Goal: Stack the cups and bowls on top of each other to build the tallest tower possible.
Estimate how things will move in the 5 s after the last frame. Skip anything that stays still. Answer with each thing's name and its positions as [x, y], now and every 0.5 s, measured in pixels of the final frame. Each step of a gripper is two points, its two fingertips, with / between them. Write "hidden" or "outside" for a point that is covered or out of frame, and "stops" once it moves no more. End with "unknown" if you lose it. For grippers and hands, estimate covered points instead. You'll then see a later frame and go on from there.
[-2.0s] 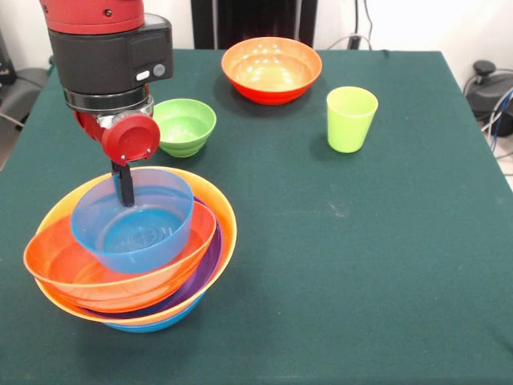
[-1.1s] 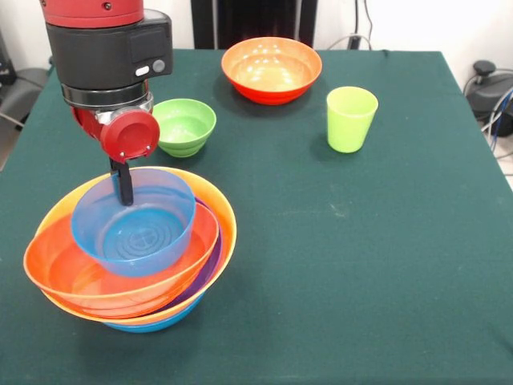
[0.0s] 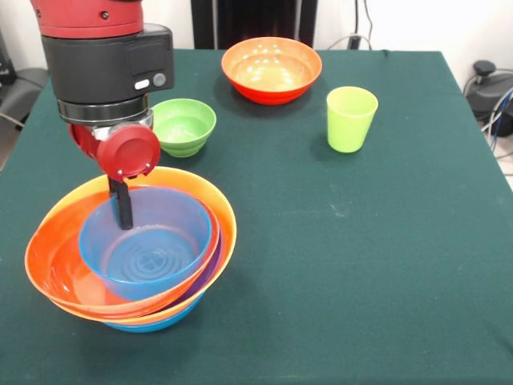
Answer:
translucent blue bowl: [145, 242] [128, 249] [128, 252] [132, 255] [136, 252] [138, 250] [133, 248] stops
gripper: [123, 224]/[123, 224] [99, 234]/[99, 234] [90, 242]/[88, 239] [103, 249]/[89, 230] [109, 243]/[95, 223] [105, 233]/[90, 213] [92, 214]/[76, 194] [87, 199]/[71, 179] [114, 177]/[96, 157] [139, 173]/[117, 153] [135, 162]/[115, 142]

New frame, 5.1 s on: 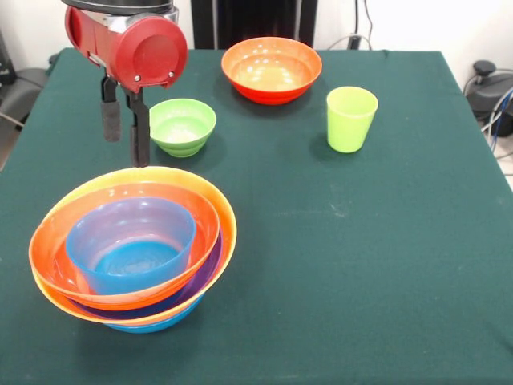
gripper: [136, 163]/[115, 144] [129, 162]/[108, 142] [93, 196]/[75, 173] [61, 264]/[47, 237] [55, 304]/[44, 275] [54, 313]/[43, 283] [49, 313]/[39, 284] [50, 313]/[39, 284] stops

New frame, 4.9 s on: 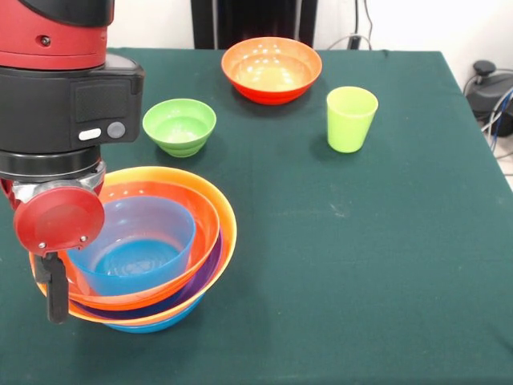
gripper: [55, 314]/[45, 285] [59, 313]/[49, 284] [60, 314]/[50, 285] [62, 317]/[52, 288] [69, 317]/[58, 289] [70, 316]/[59, 288] [65, 294]/[53, 267] [49, 210]/[35, 184] [99, 141]/[83, 119] [201, 113]/[181, 92] [258, 114]/[238, 95]

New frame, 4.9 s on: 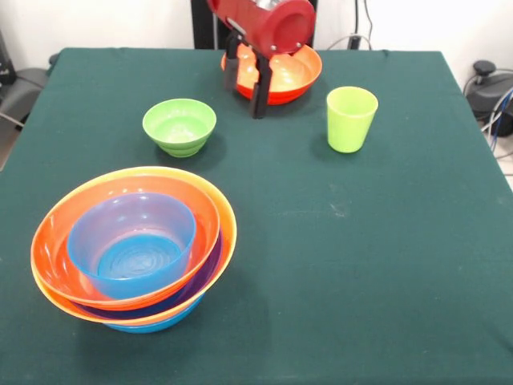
gripper: [252, 113]/[231, 93] [256, 115]/[240, 96] [244, 110]/[232, 91] [257, 98]/[247, 81] [262, 98]/[253, 82] [255, 108]/[246, 92] [255, 109]/[247, 93] [257, 109]/[250, 93] [270, 99]/[262, 84] [280, 76]/[273, 61] [268, 79]/[263, 64]

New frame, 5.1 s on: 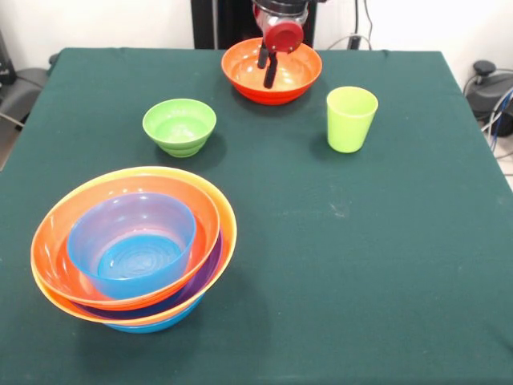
orange bowl: [272, 70] [272, 70] [272, 70] [272, 70] [270, 69] [268, 68] [268, 69] [264, 64] [263, 63] [252, 63] [233, 61]
gripper: [266, 84]/[261, 69] [272, 90]/[267, 76] [277, 90]/[271, 75] [264, 94]/[259, 79] [253, 113]/[249, 98] [253, 114]/[249, 99] [255, 113]/[250, 99] [264, 100]/[263, 95] [260, 95]/[259, 92] [251, 81]/[251, 81] [237, 79]/[237, 79]

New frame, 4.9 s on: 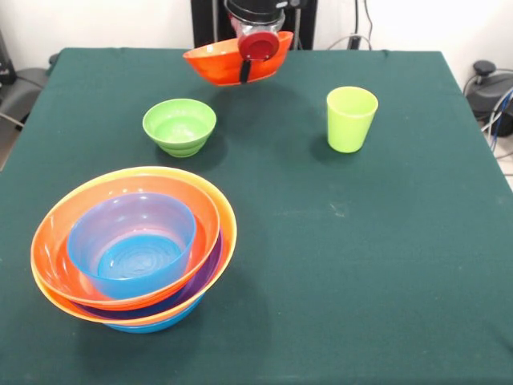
orange bowl: [240, 59] [207, 70] [173, 81] [150, 89] [142, 104] [127, 131] [115, 157] [138, 184] [169, 197] [164, 194] [147, 189]
gripper: [238, 79]/[238, 79] [214, 88]/[214, 88] [170, 106]/[170, 106] [155, 115]/[155, 115] [155, 133]/[155, 133] [139, 170]/[139, 170] [129, 198]/[129, 198] [160, 227]/[160, 227] [196, 243]/[196, 243] [183, 240]/[183, 240] [162, 234]/[162, 234]

